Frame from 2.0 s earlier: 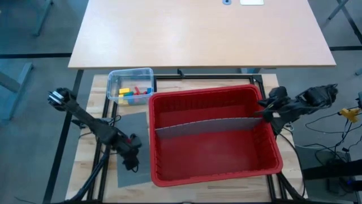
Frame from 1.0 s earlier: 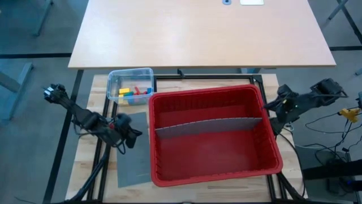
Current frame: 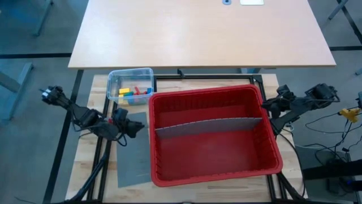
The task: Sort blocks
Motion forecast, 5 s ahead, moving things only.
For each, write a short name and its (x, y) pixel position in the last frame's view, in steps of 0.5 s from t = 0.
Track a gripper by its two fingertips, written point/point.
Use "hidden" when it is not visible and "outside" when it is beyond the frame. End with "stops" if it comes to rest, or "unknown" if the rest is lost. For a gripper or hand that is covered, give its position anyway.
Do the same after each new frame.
red bin with divider: (214, 136) (214, 136) (214, 136) (210, 136) (203, 137) (193, 139) (194, 139) (195, 140) (196, 142) (200, 140) (203, 138)
robot's left gripper: (142, 123)/(145, 125) (145, 122)/(148, 123) (152, 120)/(155, 122) (154, 117)/(156, 118) (146, 115)/(148, 115) (142, 112)/(143, 112) (142, 113)/(144, 113) (143, 114)/(144, 115) (144, 115)/(145, 115) (146, 117)/(147, 117) (147, 121)/(148, 122)
robot's right gripper: (261, 106)/(263, 104) (259, 107)/(262, 104) (259, 106)/(262, 103) (259, 106)/(262, 103) (259, 104)/(262, 101) (252, 110)/(255, 108) (250, 112)/(252, 111) (251, 111)/(252, 110) (246, 119)/(249, 117) (249, 105)/(250, 105) (251, 102)/(252, 102)

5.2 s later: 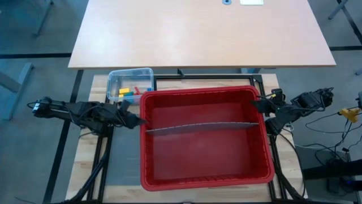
red bin with divider: (204, 139) (206, 137) (206, 137) (206, 138) (207, 142) (209, 144) (208, 143) (208, 141) (208, 140) (208, 138) (208, 137)
robot's left gripper: (145, 120)/(147, 120) (143, 116)/(145, 117) (138, 98)/(140, 98) (146, 85)/(148, 85) (161, 93)/(162, 93) (161, 100)/(161, 100) (164, 105)/(164, 106) (166, 102)/(166, 104) (163, 93)/(163, 97) (164, 94)/(166, 101) (161, 99)/(162, 101)

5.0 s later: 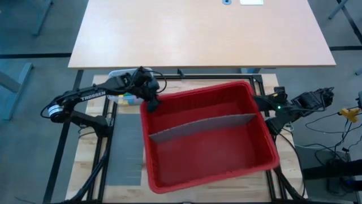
red bin with divider: (208, 137) (208, 129) (200, 123) (198, 121) (201, 123) (201, 123) (201, 123) (202, 121) (205, 121) stops
robot's left gripper: (161, 99)/(162, 101) (158, 101)/(159, 102) (147, 104)/(148, 105) (145, 108)/(147, 109) (149, 115)/(150, 115) (149, 114)/(151, 115) (150, 116)/(152, 117) (152, 128)/(154, 130) (158, 136)/(159, 139) (159, 138)/(159, 142) (158, 139)/(158, 143)
robot's right gripper: (252, 98)/(255, 97) (257, 92)/(260, 91) (256, 95)/(259, 94) (255, 106)/(259, 104) (259, 107)/(261, 105) (264, 119)/(264, 119) (259, 117)/(259, 117) (256, 105)/(256, 105) (256, 103)/(256, 103) (257, 109)/(257, 109) (257, 110)/(257, 110)

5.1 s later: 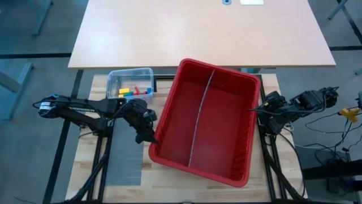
red bin with divider: (206, 123) (207, 122) (207, 122) (205, 121) (205, 120) (205, 120) (207, 121) (213, 123) (221, 124) stops
robot's left gripper: (158, 140)/(157, 143) (160, 137)/(159, 143) (159, 138)/(158, 145) (157, 133)/(155, 142) (156, 126)/(155, 136) (146, 118)/(148, 128) (156, 123)/(158, 132) (166, 130)/(166, 139) (176, 133)/(175, 143) (160, 132)/(159, 143) (156, 123)/(156, 132)
robot's right gripper: (257, 110)/(257, 110) (257, 110)/(257, 110) (257, 110)/(257, 110) (257, 110)/(257, 110) (257, 110)/(257, 110) (257, 110)/(257, 110) (259, 116)/(259, 116) (255, 106)/(255, 106) (256, 102)/(256, 102) (252, 98)/(252, 98) (251, 96)/(251, 96)

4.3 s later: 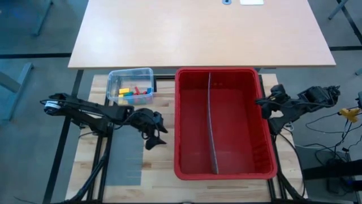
gray slotted sheet: (127, 150) (127, 150) (127, 150) (127, 150) (127, 150) (127, 150) (137, 155) (143, 160) stops
robot's left gripper: (167, 133)/(167, 143) (157, 123)/(157, 133) (145, 131)/(146, 141) (135, 137)/(135, 143) (130, 145)/(130, 145) (132, 148)/(132, 148) (142, 154)/(142, 154) (153, 161)/(153, 161) (142, 171)/(142, 171) (142, 184)/(142, 184) (142, 194)/(141, 196)
robot's right gripper: (255, 101)/(255, 101) (251, 97)/(251, 97) (251, 96)/(251, 96) (251, 97)/(251, 97) (251, 96)/(251, 96) (251, 96)/(251, 96) (251, 96)/(251, 96) (251, 96)/(251, 96) (251, 96)/(251, 96) (246, 97)/(246, 97) (242, 101)/(242, 101)

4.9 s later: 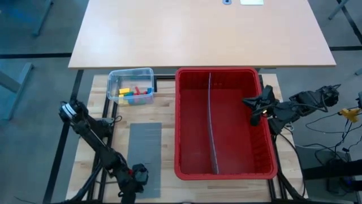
gray slotted sheet: (144, 160) (144, 161) (144, 162) (145, 162) (147, 161) (148, 162) (148, 164) (149, 167) stops
robot's left gripper: (142, 193)/(142, 194) (142, 190)/(140, 200) (136, 181)/(137, 192) (141, 191)/(140, 203) (145, 191)/(144, 203) (149, 191)/(150, 203) (148, 195)/outside (150, 203)/outside outside (146, 203)/outside (149, 203)/outside
robot's right gripper: (242, 101)/(242, 101) (242, 101)/(242, 101) (240, 104)/(240, 104) stops

